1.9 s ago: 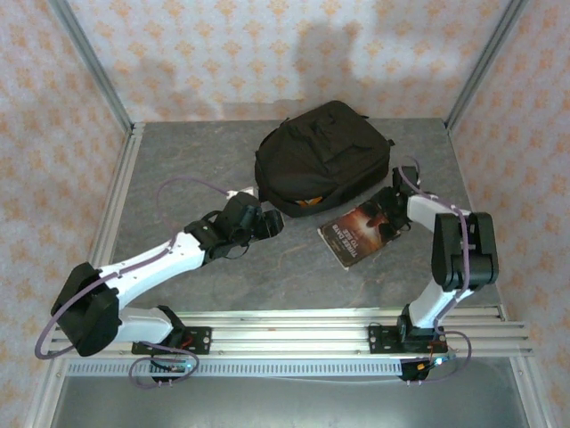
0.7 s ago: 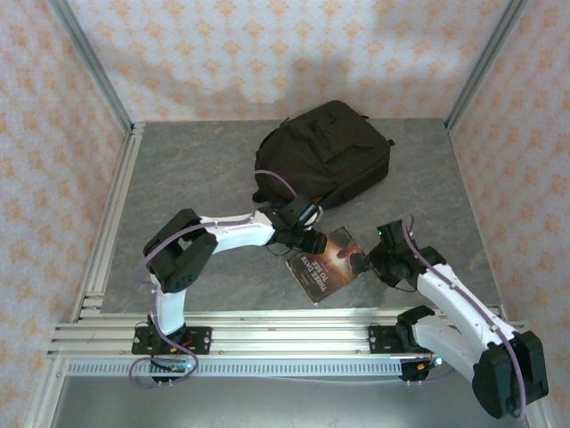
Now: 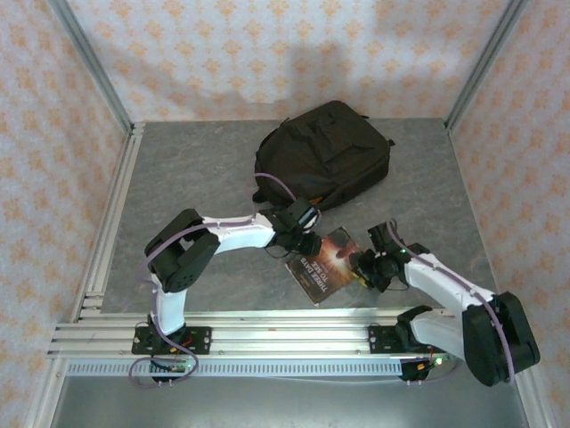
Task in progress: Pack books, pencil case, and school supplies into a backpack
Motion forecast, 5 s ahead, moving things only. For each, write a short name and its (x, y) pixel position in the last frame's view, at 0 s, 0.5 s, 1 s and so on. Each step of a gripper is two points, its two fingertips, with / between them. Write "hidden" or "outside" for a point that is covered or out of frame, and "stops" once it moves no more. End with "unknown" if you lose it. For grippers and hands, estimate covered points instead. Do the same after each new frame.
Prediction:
dark paperback book: (329, 265) (318, 261) (324, 259) (328, 256) (329, 252) (328, 248) (333, 237) (355, 201) (320, 166) (310, 161) (305, 164)
robot's left gripper: (312, 252)/(320, 254) (298, 262)/(305, 263) (304, 260)/(304, 260) (308, 258)/(308, 258) (308, 255)/(308, 255) (311, 254)/(311, 254) (299, 251)/(303, 250) (273, 223)/(289, 209) (272, 206)/(278, 186) (280, 191)/(283, 177) (286, 178)/(286, 174)
robot's right gripper: (347, 277)/(351, 281) (331, 243)/(337, 247) (336, 248)/(349, 255) (334, 256)/(348, 263) (331, 251)/(341, 257) (323, 250)/(333, 255) (329, 241)/(331, 241) (344, 206)/(345, 207) (308, 167)/(309, 168) (297, 168)/(297, 170) (296, 169)/(297, 170)

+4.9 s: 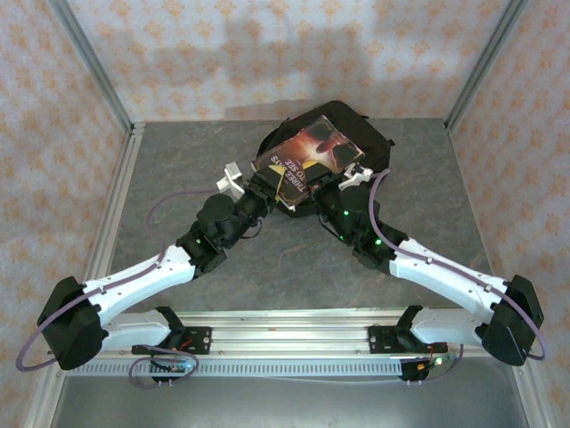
dark paperback book: (308, 161) (291, 173) (237, 203) (209, 221) (205, 224) (212, 224) (240, 216) (246, 206) (259, 205) (268, 203) (269, 201)
black backpack: (322, 160) (322, 160) (322, 160) (322, 160) (322, 160) (322, 159) (320, 167) (320, 176) (311, 180) (305, 183) (305, 183)
robot's left gripper: (286, 179)/(286, 172) (271, 183)/(271, 182) (215, 206)/(217, 205) (202, 222)/(204, 221) (199, 225)/(201, 224) (204, 224)/(207, 224) (228, 216)/(230, 216) (230, 209)/(231, 208) (248, 211)/(250, 210) (253, 205)/(254, 203) (253, 203)/(255, 201)
robot's right gripper: (296, 169)/(297, 170) (296, 172)/(305, 182) (290, 160)/(316, 161) (248, 171)/(276, 162) (258, 166)/(275, 161) (271, 156)/(271, 155) (277, 150)/(277, 150) (279, 162)/(279, 162) (265, 168)/(266, 168) (253, 178)/(281, 171) (276, 188)/(296, 172)

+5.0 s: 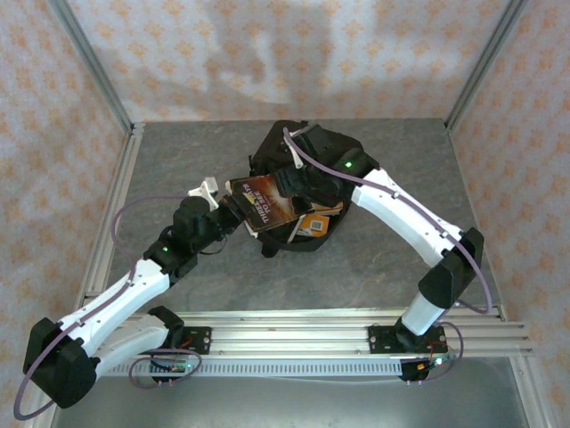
dark paperback book: (269, 201) (259, 208) (243, 201) (240, 200) (247, 199) (268, 191) (273, 190) (270, 189) hidden hidden hidden
black backpack: (305, 183) (305, 183) (299, 185) (288, 191) (281, 197) (283, 197) (290, 193) (287, 194) (289, 195) (298, 201) (307, 206)
robot's left gripper: (253, 203)/(255, 201) (247, 209)/(249, 208) (223, 203)/(225, 201) (225, 205)/(227, 203) (238, 200)/(239, 198) (268, 195)/(272, 189) (244, 208)/(257, 195) (196, 215)/(211, 201) (193, 219)/(209, 205) (210, 220)/(225, 208) (227, 223)/(243, 213)
robot's right gripper: (276, 188)/(297, 172) (283, 182)/(283, 182) (262, 161)/(262, 161) (243, 163)/(243, 163) (243, 165)/(243, 165) (241, 166)/(241, 166) (250, 169)/(250, 169) (230, 189)/(230, 189) (253, 243)/(253, 243) (336, 234)/(337, 234) (331, 208)/(350, 205)

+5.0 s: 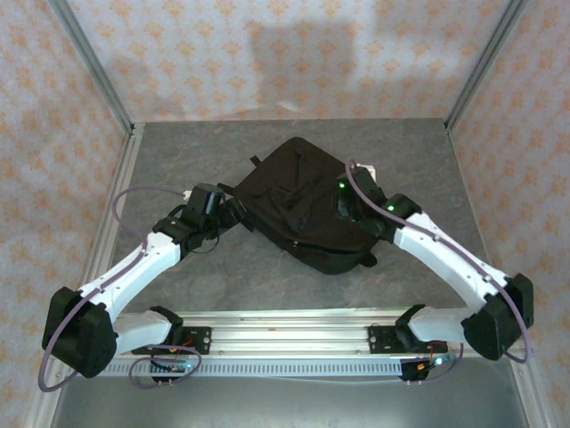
black backpack: (307, 206) (309, 205) (310, 205) (310, 205) (310, 205) (310, 205) (309, 205) (308, 203) (303, 199) (299, 195) (299, 194)
robot's left gripper: (227, 223)/(243, 213) (226, 219)/(241, 209) (222, 217)/(237, 206) (233, 218)/(248, 207) (266, 215)/(275, 208) (270, 211)/(271, 211) (268, 209)/(269, 208) (263, 211)/(263, 210) (248, 212)/(249, 212) (251, 190)/(261, 183) (259, 224)/(269, 218)
robot's right gripper: (330, 208)/(349, 204) (288, 266)/(293, 242) (272, 254)/(274, 235) (282, 243)/(282, 243) (289, 247)/(289, 247) (299, 244)/(299, 244) (318, 239)/(318, 239) (324, 244)/(324, 244) (335, 247)/(335, 247) (298, 255)/(298, 255) (288, 250)/(288, 250)

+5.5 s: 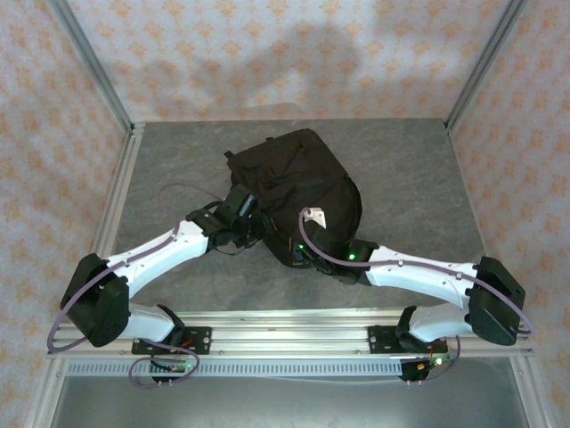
black backpack: (298, 193) (298, 193) (296, 195) (292, 196) (289, 198) (286, 200) (286, 200) (285, 200) (284, 200) (282, 200) (278, 201)
robot's left gripper: (266, 238)/(274, 234) (273, 237)/(273, 237) (261, 231)/(261, 231) (250, 228)/(250, 228) (235, 223)/(241, 219) (245, 252)/(259, 242) (257, 252)/(259, 251) (258, 251)/(258, 251) (255, 249)/(255, 249) (244, 248)/(244, 248) (234, 248)/(234, 248)
robot's right gripper: (287, 249)/(287, 249) (291, 253)/(291, 253) (304, 253)/(304, 253) (314, 252)/(314, 252) (298, 254)/(298, 254) (294, 250)/(294, 250) (296, 252)/(296, 252) (301, 251)/(301, 251) (306, 249)/(306, 249) (312, 245)/(312, 245) (322, 235)/(322, 235)

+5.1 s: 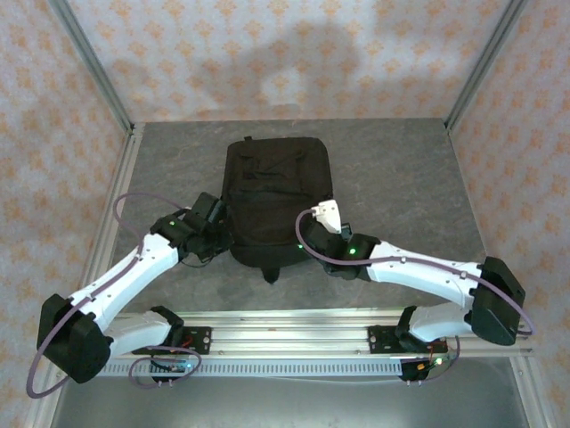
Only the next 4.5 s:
robot's left gripper: (228, 247)/(228, 247) (211, 235)/(214, 234) (213, 248)/(233, 239) (235, 264)/(255, 254) (240, 262)/(258, 253) (250, 256)/(250, 256) (249, 256)/(249, 256) (252, 254)/(252, 254) (265, 259)/(265, 259) (301, 272)/(301, 272)
robot's right gripper: (321, 234)/(321, 234) (290, 249)/(290, 249) (282, 245)/(282, 245) (287, 246)/(287, 246) (287, 246)/(287, 246) (299, 241)/(299, 241) (306, 231)/(306, 231) (323, 209)/(323, 209) (347, 193)/(347, 193) (359, 190)/(383, 192)

